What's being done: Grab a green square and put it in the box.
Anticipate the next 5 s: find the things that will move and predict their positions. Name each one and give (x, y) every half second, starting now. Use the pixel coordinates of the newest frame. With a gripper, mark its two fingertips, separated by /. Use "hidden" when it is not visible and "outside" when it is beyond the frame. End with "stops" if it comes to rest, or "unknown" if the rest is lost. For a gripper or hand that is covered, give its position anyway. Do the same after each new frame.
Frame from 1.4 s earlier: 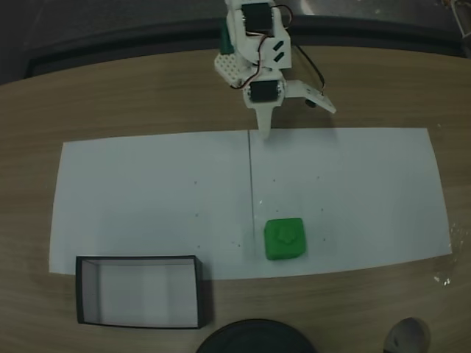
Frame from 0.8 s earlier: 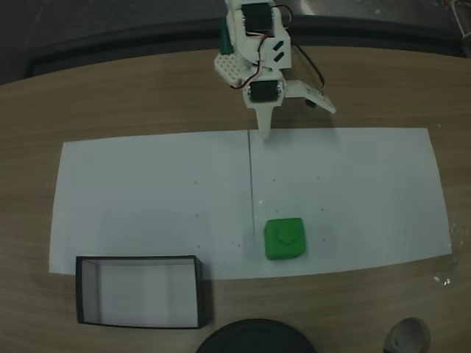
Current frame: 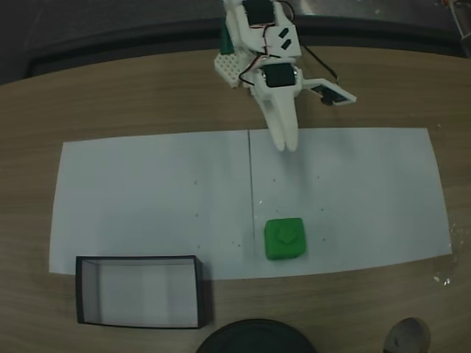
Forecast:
green square block: (285, 238) (285, 238) (285, 238) (284, 238) (267, 244) (182, 258) (135, 285) (145, 298) stops
white robot gripper: (292, 150)/(280, 150) (313, 173)/(294, 157) (310, 232)/(296, 194) (296, 264)/(290, 221) (264, 263)/(266, 232) (167, 273)/(183, 248) (116, 296)/(138, 272) (138, 289)/(160, 260) (237, 168)/(239, 147) (270, 86)/(265, 72) (265, 63)/(261, 54)

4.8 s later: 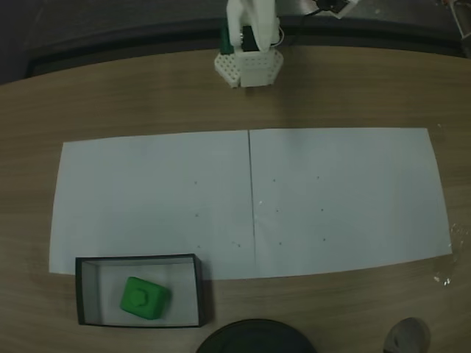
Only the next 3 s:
white robot gripper: (264, 51)/(260, 43) (251, 99)/(250, 88) (238, 130)/(240, 122) (240, 136)/(241, 130) (246, 138)/(247, 133) stops

